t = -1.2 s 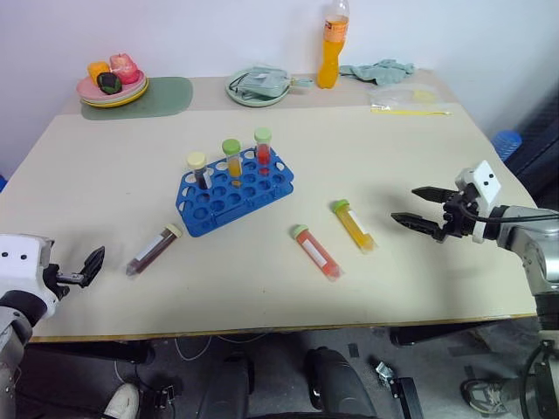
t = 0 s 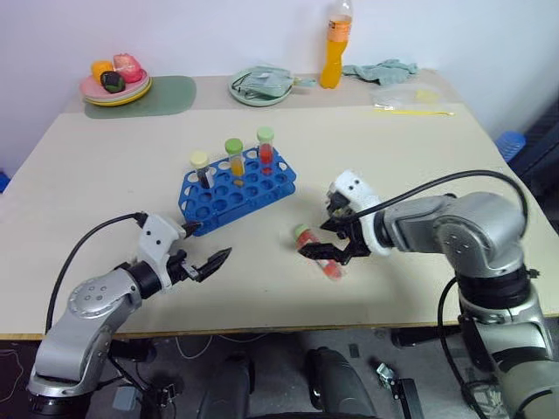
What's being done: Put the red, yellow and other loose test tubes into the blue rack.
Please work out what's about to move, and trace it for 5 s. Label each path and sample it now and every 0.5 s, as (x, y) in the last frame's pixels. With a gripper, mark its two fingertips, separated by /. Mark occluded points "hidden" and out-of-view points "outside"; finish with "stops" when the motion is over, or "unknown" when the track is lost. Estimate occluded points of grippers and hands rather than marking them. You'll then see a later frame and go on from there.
red test tube with green cap: (317, 253) (317, 253) (309, 251) (296, 220) (282, 182) (271, 153) (272, 162) (273, 171) stops
yellow test tube with green cap: (354, 226) (354, 226) (354, 226) (353, 225) (352, 224) (351, 223) (351, 223) (351, 223) (351, 223) (352, 223) (309, 202)
left gripper: (203, 223)/(231, 248) (208, 232)/(238, 255) (208, 232)/(238, 255) (200, 222)/(232, 244) (190, 210)/(226, 231) (183, 200)/(221, 221) (186, 198)/(225, 219) (197, 198)/(235, 218) (210, 208)/(246, 229) (225, 226)/(258, 250) (211, 234)/(245, 256)
right gripper: (298, 251)/(320, 227) (294, 243)/(319, 223) (296, 250)/(313, 236) (286, 219)/(302, 210) (273, 180)/(289, 174) (262, 150)/(279, 146) (260, 157)/(281, 150) (282, 179)/(311, 163) (322, 207)/(348, 187) (341, 223)/(362, 208) (300, 205)/(317, 194)

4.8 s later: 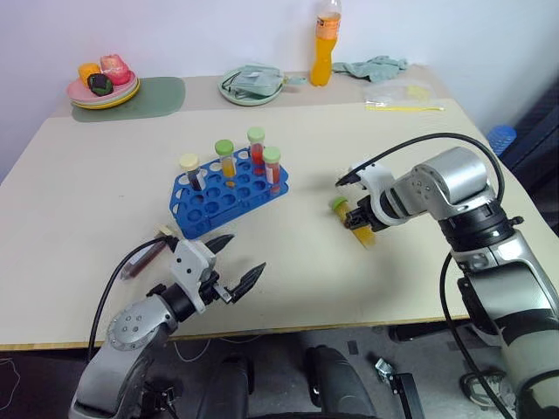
red test tube with green cap: (273, 171) (273, 171) (273, 171) (273, 171) (272, 171) (270, 171) (268, 170) (268, 170) (284, 170) stops
yellow test tube with green cap: (353, 223) (243, 171) (240, 170) (236, 170) (234, 173) (236, 179) (238, 183) (238, 183) (253, 182) stops
dark brown test tube with cream cap: (148, 253) (145, 254) (145, 254) (145, 254) (145, 254) (145, 254) (145, 254) (140, 252) (199, 175) (214, 179) (218, 181)
left gripper: (234, 236)/(266, 263) (177, 231)/(214, 246) (175, 226)/(214, 239) (173, 220)/(213, 232) (166, 222)/(204, 234) (152, 230)/(181, 249) (142, 242)/(168, 270) (134, 248)/(148, 258) (190, 174)/(213, 177) (205, 176)/(223, 177) (209, 177)/(227, 176)
right gripper: (345, 224)/(358, 214) (232, 177)/(254, 165) (229, 174)/(250, 164) (226, 171)/(246, 164) (226, 183)/(244, 170) (229, 213)/(244, 183) (237, 245)/(247, 200) (233, 249)/(245, 205) (265, 244)/(281, 211) (270, 240)/(289, 210) (271, 239)/(292, 209)

